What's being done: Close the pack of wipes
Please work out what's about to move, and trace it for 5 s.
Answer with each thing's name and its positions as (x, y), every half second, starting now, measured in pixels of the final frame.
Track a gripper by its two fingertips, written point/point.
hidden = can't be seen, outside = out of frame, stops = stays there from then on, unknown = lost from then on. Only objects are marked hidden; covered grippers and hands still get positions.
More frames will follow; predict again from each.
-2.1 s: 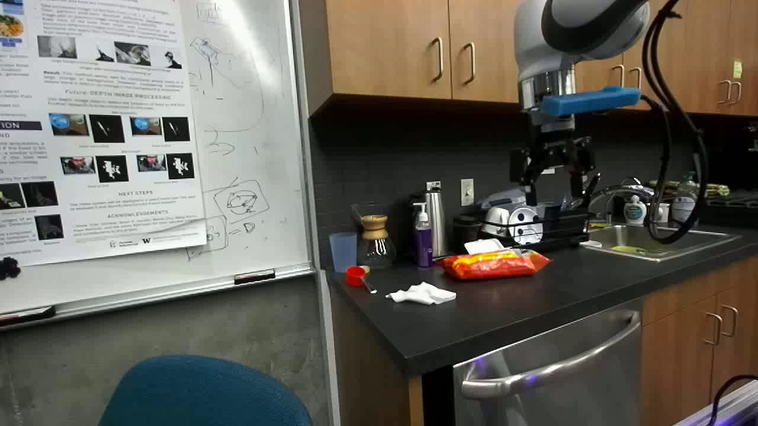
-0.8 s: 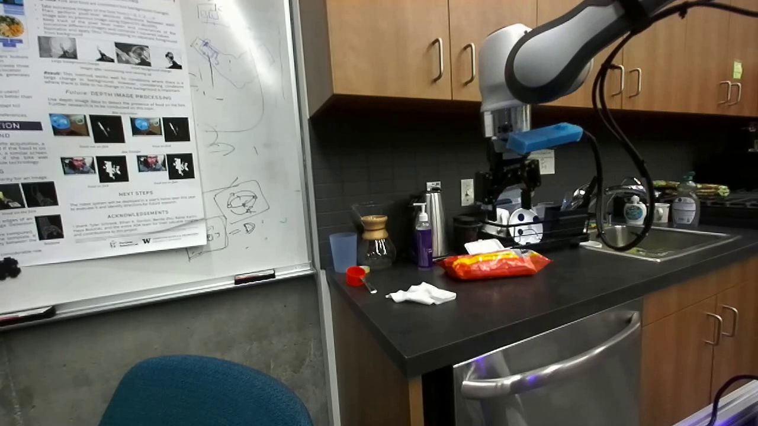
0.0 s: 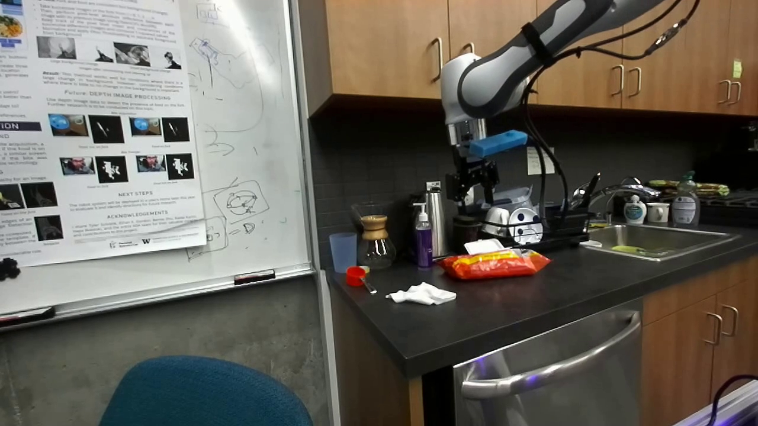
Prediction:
gripper: (489, 204)/(465, 214) (488, 205)/(463, 215) (494, 213)/(469, 223) (501, 235)/(476, 245) (500, 245)/(476, 255) (500, 243)/(475, 252) (492, 245)/(468, 254) (487, 241)/(463, 249) stops

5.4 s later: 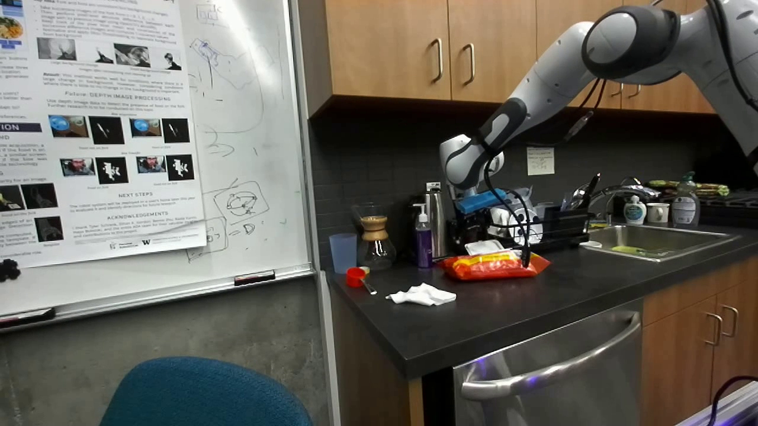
gripper: (486, 239)/(464, 248) (485, 241)/(462, 250) (484, 240)/(462, 249) (485, 242)/(463, 251) (487, 244)/(465, 253) (490, 241)/(468, 251) (495, 239)/(472, 249) (502, 241)/(479, 252) (513, 237)/(490, 250) (517, 239)/(495, 253) (517, 242)/(495, 255)

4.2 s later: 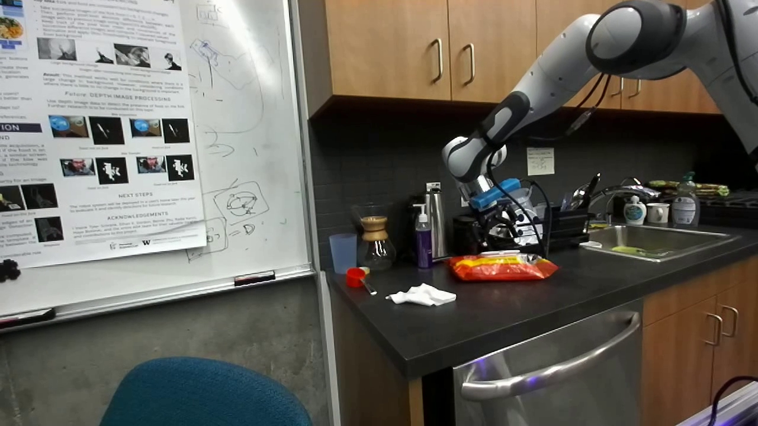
gripper: (516, 237)/(494, 250) (517, 240)/(494, 254) (517, 243)/(494, 256) (517, 245)/(494, 258) (518, 247)/(495, 259) (519, 248)/(495, 259) (527, 250)/(502, 261) (535, 254)/(509, 262) (534, 248)/(508, 256) stops

